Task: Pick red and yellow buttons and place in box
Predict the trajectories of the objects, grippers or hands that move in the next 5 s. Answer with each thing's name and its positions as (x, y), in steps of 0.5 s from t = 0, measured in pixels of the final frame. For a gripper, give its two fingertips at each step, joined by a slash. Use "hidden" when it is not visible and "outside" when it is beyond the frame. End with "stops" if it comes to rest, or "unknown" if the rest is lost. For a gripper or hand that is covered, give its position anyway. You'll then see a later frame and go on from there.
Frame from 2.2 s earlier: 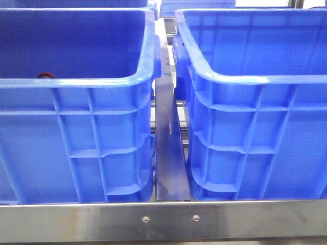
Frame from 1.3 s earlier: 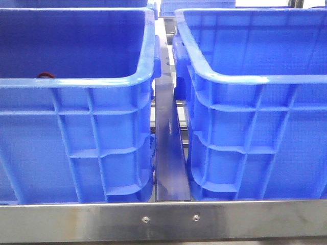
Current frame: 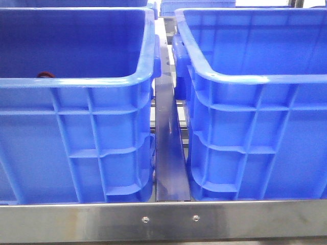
yellow push button: hidden hidden hidden hidden (1, 27) (99, 15) (143, 9) stops
left gripper: outside outside (0, 93)/(0, 92) (0, 78)/(1, 77) (0, 45)/(4, 41) (93, 30)/(110, 16) (139, 23)/(160, 8) stops

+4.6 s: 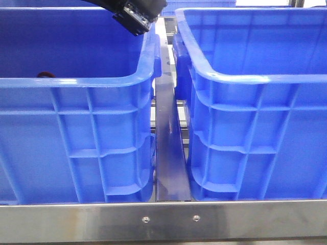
yellow push button: (143, 9) (143, 9) (143, 9) (143, 9) (143, 9) (149, 5) (152, 3) hidden (269, 36) (268, 63) (267, 80)
left gripper: (139, 23)/(160, 8) (139, 23)/(160, 8) (139, 23)/(160, 8) (139, 23)/(160, 8) (139, 23)/(160, 8) (133, 25)/(166, 8) (131, 26)/(170, 7) (134, 25)/(172, 5) (134, 24)/(172, 5) stops
right gripper: outside outside outside outside (165, 9)/(162, 0) outside outside outside (256, 17)/(283, 18) (253, 48)/(279, 47) (251, 65)/(277, 63)

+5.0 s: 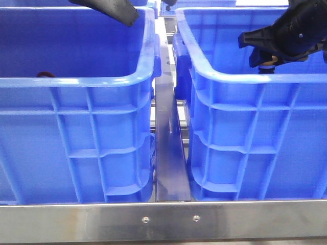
red push button: (45, 83) (45, 83) (45, 83) (45, 83) (45, 83) (45, 83) (45, 83) (45, 83) (44, 83) (52, 78) (95, 49)
left gripper: (133, 22)/(172, 3) (133, 22)/(172, 2) (133, 22)/(172, 2) (115, 13)/(153, 1) (58, 16)/(93, 15) (1, 50)/(35, 51) (6, 69)/(56, 73) (10, 84)/(56, 85) (17, 93)/(51, 93) (36, 89)/(53, 87) (81, 63)/(99, 56)
right gripper: (251, 65)/(277, 63) (249, 65)/(282, 62) (253, 49)/(288, 47) (261, 25)/(294, 25) outside outside outside outside outside outside outside

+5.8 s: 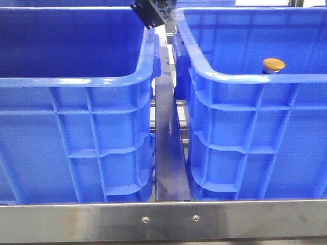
red push button: (163, 4) (163, 4) (163, 3) (179, 5) (256, 14) (318, 26) (319, 49) (318, 70) (317, 81) (317, 84) (317, 84)
left gripper: (152, 21)/(171, 6) (152, 21)/(171, 6) (152, 21)/(171, 5) (150, 19)/(171, 5) (142, 13)/(171, 2) (135, 8)/(171, 0) (135, 8)/(171, 0) (135, 8)/(171, 0) (135, 8)/(171, 0) (135, 7)/(171, 0) (111, 6)/(148, 0)
right gripper: outside outside outside (181, 0)/(179, 0) outside outside (312, 42)/(326, 42) (306, 55)/(326, 55) (301, 57)/(326, 56) (299, 50)/(326, 49) outside

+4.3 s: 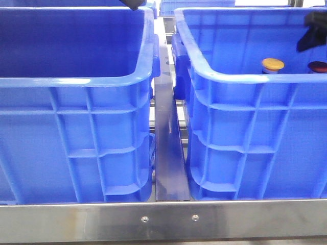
left gripper: (135, 8)/(171, 0) (134, 7)/(171, 0) (77, 3)/(115, 0) outside outside outside outside outside outside outside outside

